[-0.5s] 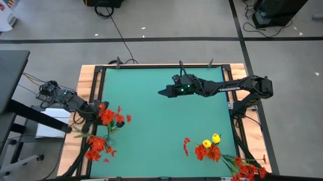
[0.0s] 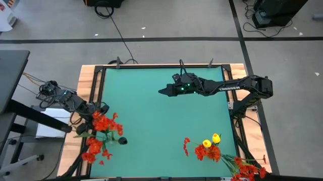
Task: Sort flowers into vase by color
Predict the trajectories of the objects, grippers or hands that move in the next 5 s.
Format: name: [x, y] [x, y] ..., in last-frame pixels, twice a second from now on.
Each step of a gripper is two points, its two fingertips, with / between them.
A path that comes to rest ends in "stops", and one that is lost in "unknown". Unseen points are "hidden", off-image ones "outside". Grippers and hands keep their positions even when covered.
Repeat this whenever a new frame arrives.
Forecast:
red flower sprig: [106, 127] [106, 131] [106, 134] stops
robot's left gripper: [108, 129]/[104, 133] [102, 130]/[95, 136] [101, 98]/[98, 105] [113, 91]/[113, 92] [120, 98]/[120, 98] [126, 94]/[126, 94] [121, 97]/[121, 97] [123, 103]/[123, 103] [123, 102]/[123, 102] [124, 105]/[124, 105] [124, 105]/[124, 105]
robot's right gripper: [158, 92]/[161, 92] [158, 94]/[161, 94] [157, 90]/[159, 89] [177, 83]/[177, 83] [200, 91]/[200, 91] [193, 95]/[193, 95] [196, 93]/[196, 93] [196, 94]/[196, 94] [200, 99]/[200, 99] [201, 108]/[200, 108] [202, 107]/[202, 107]

